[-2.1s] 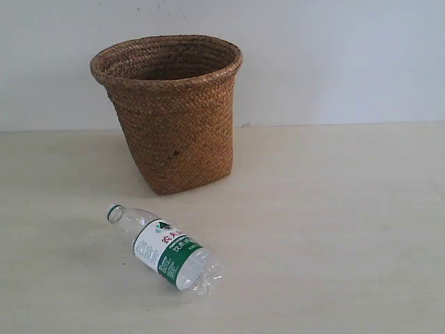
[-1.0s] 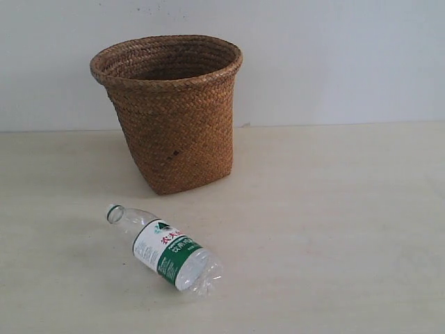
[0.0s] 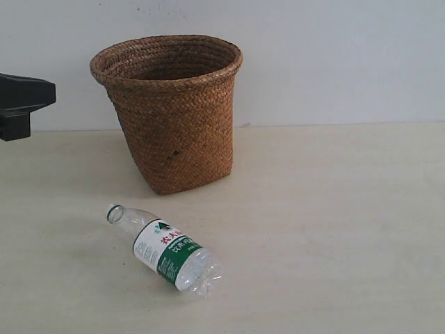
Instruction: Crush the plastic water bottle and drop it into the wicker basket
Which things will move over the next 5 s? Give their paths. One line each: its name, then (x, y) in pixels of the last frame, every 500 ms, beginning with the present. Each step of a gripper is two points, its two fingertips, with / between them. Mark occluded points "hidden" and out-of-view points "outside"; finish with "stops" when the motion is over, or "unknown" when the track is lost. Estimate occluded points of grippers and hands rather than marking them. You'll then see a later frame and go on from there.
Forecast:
robot's left gripper: (44, 84)/(47, 85) (34, 16)/(37, 18) (91, 86)/(93, 88) (55, 125)/(55, 128) (3, 146)/(5, 148) (30, 211)/(31, 214) (49, 167)/(49, 169) (94, 178)/(88, 204) (104, 178)/(91, 213) (121, 196)/(102, 223) (125, 209)/(106, 236)

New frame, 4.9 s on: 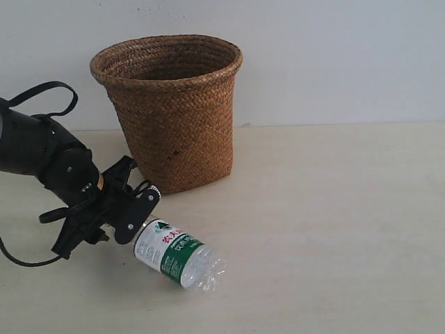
clear plastic water bottle: (169, 250) (172, 249) (166, 236) (158, 230) (153, 244) (149, 254) (143, 265) (147, 262) (159, 266) (163, 269) (164, 269)
robot's left gripper: (124, 209)/(104, 236) (124, 211)/(110, 230) (103, 225)/(95, 247) (94, 224)/(91, 247) (82, 255)/(77, 279) (78, 261)/(71, 286) (71, 271)/(63, 295) (64, 289)/(56, 312) (82, 272)/(75, 295) (88, 280)/(81, 303) (90, 282)/(85, 305)
robot's right gripper: outside outside outside outside outside outside (305, 163)/(305, 163) (258, 198)/(258, 198) (222, 191)/(222, 191) (212, 216)/(212, 216) (201, 218)/(201, 218)

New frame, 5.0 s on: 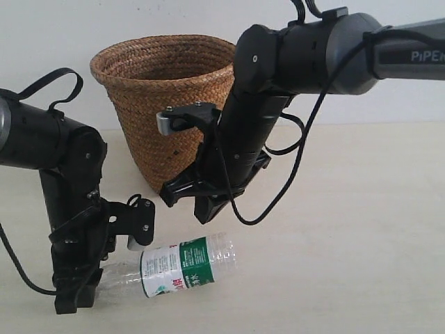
clear plastic water bottle: (164, 269) (164, 269) (165, 271) (165, 273) (165, 274) (164, 275) (164, 277) (163, 280) (163, 278) stops
robot's right gripper: (201, 218)/(201, 218) (189, 256)/(189, 256) (201, 246)/(201, 246) (203, 258)/(203, 258) (202, 263)/(202, 263) (203, 270)/(203, 270) (201, 279)/(201, 279) (201, 285)/(201, 285) (201, 286)/(201, 286) (200, 254)/(200, 254) (193, 260)/(193, 260)

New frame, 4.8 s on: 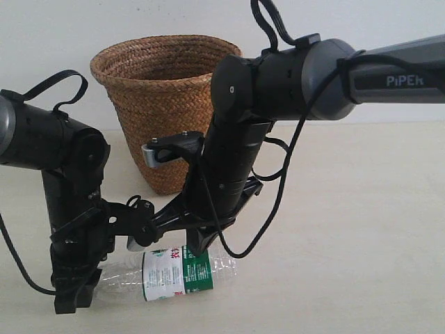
clear plastic water bottle: (164, 275) (164, 276) (163, 276) (162, 278) (161, 280) (162, 280) (164, 278) (166, 276) (165, 251) (160, 192) (154, 133)
robot's left gripper: (86, 283)/(81, 306) (86, 283)/(81, 306) (87, 283)/(82, 306) (86, 278)/(81, 301) (86, 277)/(81, 301) (86, 282)/(81, 305) (86, 282)/(81, 306) (89, 284)/(84, 308) (89, 285)/(85, 308) (91, 262)/(87, 286) (67, 138)/(67, 164)
robot's right gripper: (193, 250)/(193, 250) (192, 268)/(192, 268) (184, 261)/(184, 261) (189, 286)/(189, 286) (188, 286)/(188, 286) (188, 287)/(188, 287) (189, 292)/(189, 292) (193, 258)/(193, 258) (397, 76)/(397, 76) outside outside

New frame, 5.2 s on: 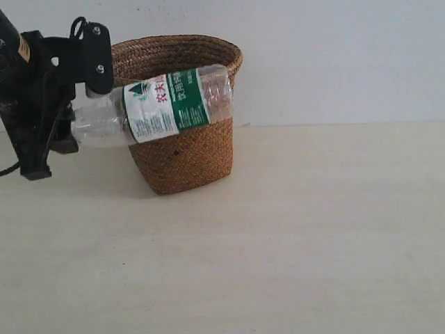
clear plastic water bottle: (152, 109) (160, 18) (170, 43) (178, 87) hidden hidden hidden hidden hidden hidden hidden
robot's left gripper: (70, 125)/(71, 150) (89, 88)/(100, 110) outside/(117, 19) outside/(113, 28) outside/(113, 28) outside outside outside outside outside outside

